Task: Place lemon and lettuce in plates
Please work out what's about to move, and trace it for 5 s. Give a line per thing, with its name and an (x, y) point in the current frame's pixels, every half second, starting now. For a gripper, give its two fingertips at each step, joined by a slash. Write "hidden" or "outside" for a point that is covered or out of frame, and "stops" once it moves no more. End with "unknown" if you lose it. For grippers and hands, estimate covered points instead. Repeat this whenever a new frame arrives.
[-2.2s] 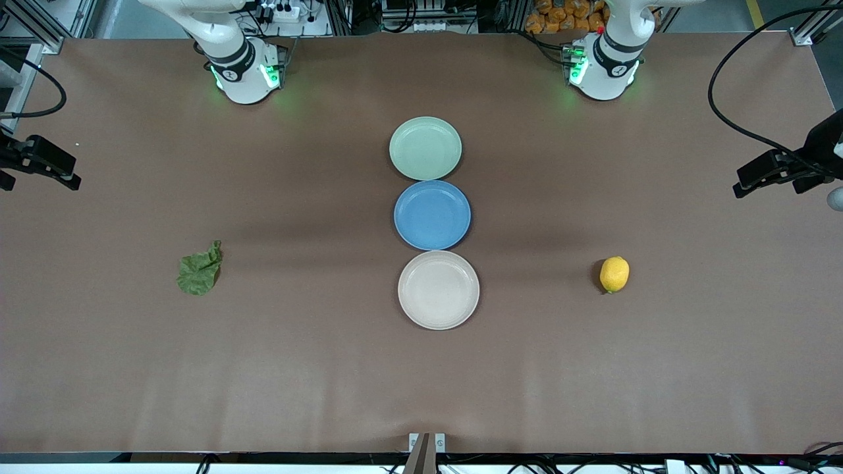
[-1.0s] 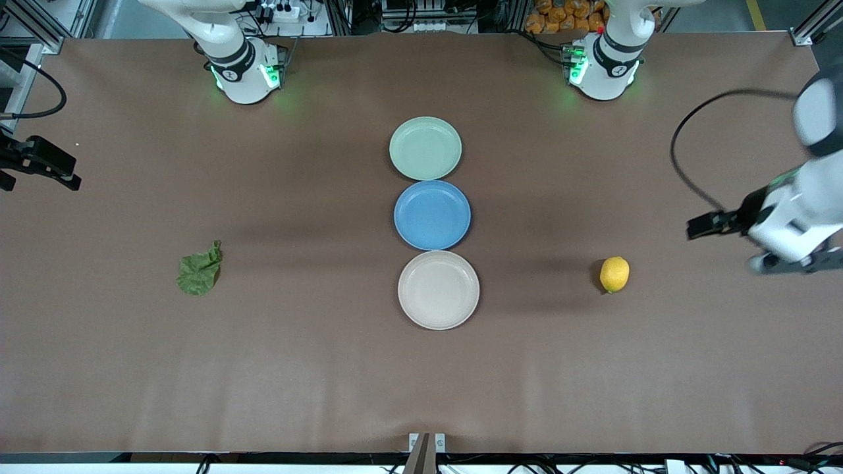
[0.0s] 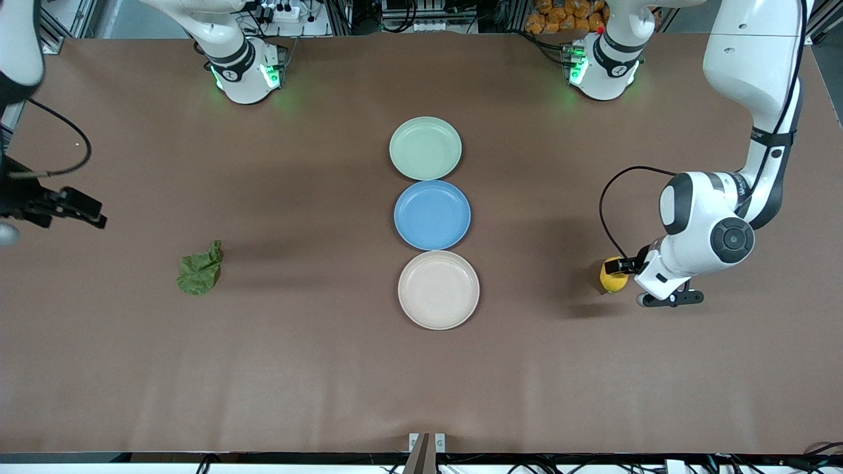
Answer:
yellow lemon: (614, 274) (614, 274) (612, 275) (557, 278) (502, 280) (464, 282) (456, 285) (461, 287) stops
green lettuce leaf: (200, 270) (200, 270) (200, 270) (200, 270) (200, 270) (200, 269) (200, 264) (199, 259) (198, 255) (217, 247) (267, 233)
robot's left gripper: (610, 271)/(645, 268) (600, 273)/(634, 270) (602, 274)/(626, 272) (563, 283)/(590, 283) (487, 272)/(514, 270) (441, 276)/(466, 272) (443, 280)/(466, 275) (445, 286)/(476, 279) (479, 308)/(514, 299) (559, 290)/(600, 277) (635, 246)/(682, 233)
robot's right gripper: (52, 223)/(102, 224) (104, 249)/(145, 250) (148, 266)/(183, 268) (172, 275)/(204, 277) (180, 278)/(212, 281) (182, 279)/(211, 281) (196, 281)/(201, 281) (189, 272)/(190, 272) (184, 265)/(184, 265) (197, 255)/(197, 255) (249, 243)/(249, 243)

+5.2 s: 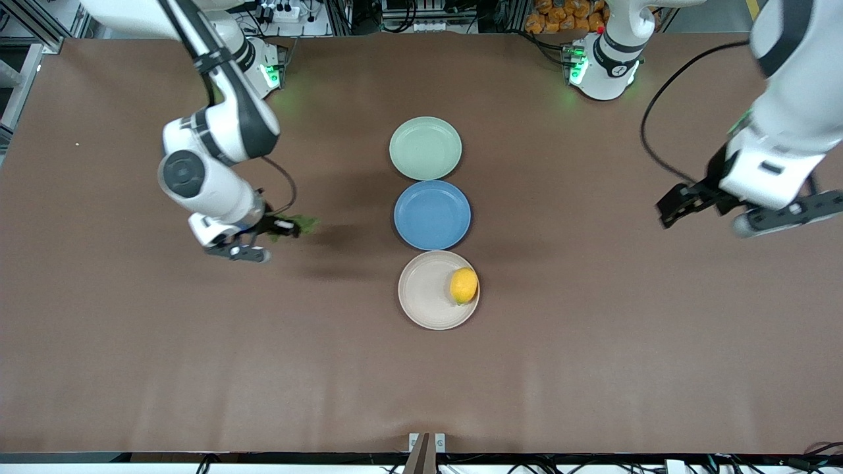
green lettuce leaf: (290, 226) (352, 194) (397, 162) (417, 151) (419, 156) stops
robot's left gripper: (667, 223)/(717, 211) (712, 189)/(764, 175) (708, 189)/(760, 178) (705, 195)/(757, 184) (698, 199)/(749, 189) (684, 195)/(737, 189) (687, 192)/(741, 189) (695, 191)/(751, 187) stops
robot's right gripper: (281, 233)/(281, 233) (345, 200)/(345, 200) (388, 164)/(388, 164) (404, 156)/(404, 156) (407, 158)/(407, 158) (408, 161)/(418, 160) (397, 156)/(430, 155) (386, 162)/(421, 164) (346, 184)/(384, 187) (267, 219)/(308, 222) (181, 246)/(224, 250)

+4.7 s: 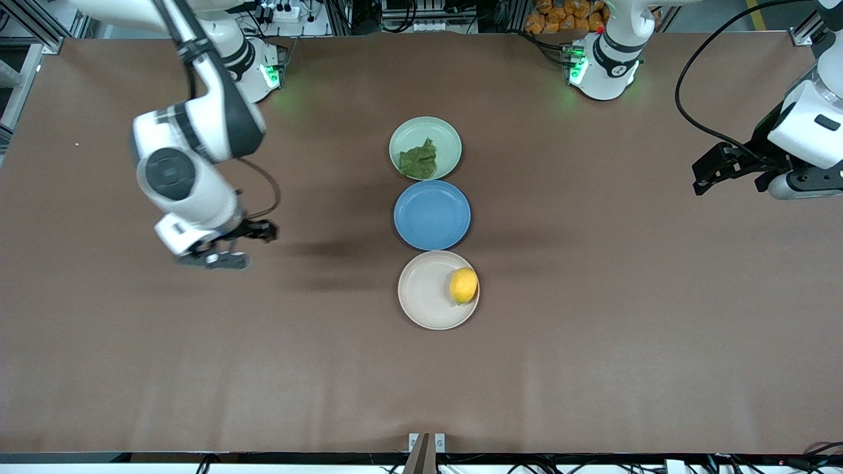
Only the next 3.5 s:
robot's right gripper: (222, 235)/(264, 239) (153, 251)/(195, 255) (124, 254)/(167, 258) (101, 250)/(147, 255) (70, 221)/(120, 226) (41, 192)/(96, 198) (15, 174)/(74, 180) (6, 176)/(67, 183)

